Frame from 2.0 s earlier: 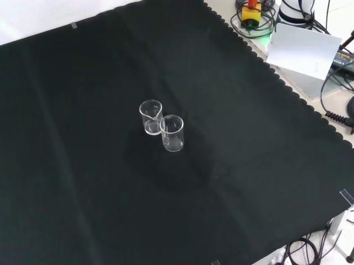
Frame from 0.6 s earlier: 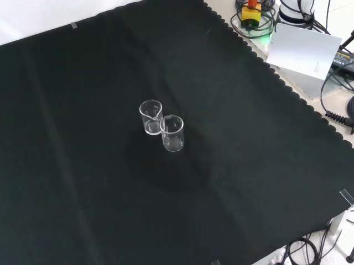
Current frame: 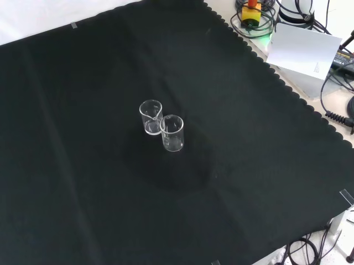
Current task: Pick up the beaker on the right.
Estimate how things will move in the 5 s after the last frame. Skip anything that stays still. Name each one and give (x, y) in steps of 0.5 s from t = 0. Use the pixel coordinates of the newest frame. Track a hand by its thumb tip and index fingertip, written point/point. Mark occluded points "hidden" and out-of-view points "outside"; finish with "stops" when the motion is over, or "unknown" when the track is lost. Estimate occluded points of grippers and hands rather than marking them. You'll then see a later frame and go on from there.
white and black robot hand: outside outside (157, 41)/(121, 36) (159, 56)/(121, 53) (161, 73)/(123, 75) (162, 83)/(125, 87) (164, 90)/(126, 96) (164, 98)/(126, 105) (163, 101)/(124, 108) (166, 103)/(126, 112) (168, 105)/(129, 115)

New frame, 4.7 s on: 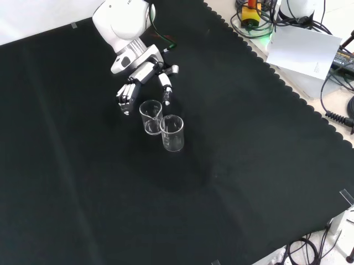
white and black robot hand: (167, 104)/(127, 113) (168, 107)/(129, 115) (170, 109)/(132, 118) (169, 110)/(130, 118) (168, 113)/(130, 120) (167, 114)/(129, 121) (167, 115)/(129, 122) (167, 116)/(129, 123) (166, 116)/(129, 125) (168, 118)/(135, 127) (168, 117)/(139, 123)

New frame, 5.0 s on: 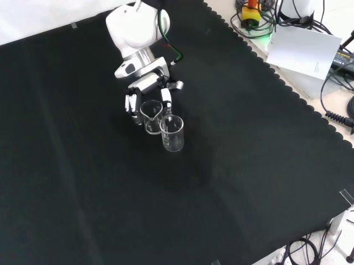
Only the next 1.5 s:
clear glass beaker: (153, 117) (150, 106) (148, 96) (145, 87)
white and black robot hand: (168, 117)/(139, 123) (166, 108)/(136, 113) (164, 98)/(134, 103) (163, 91)/(132, 94)

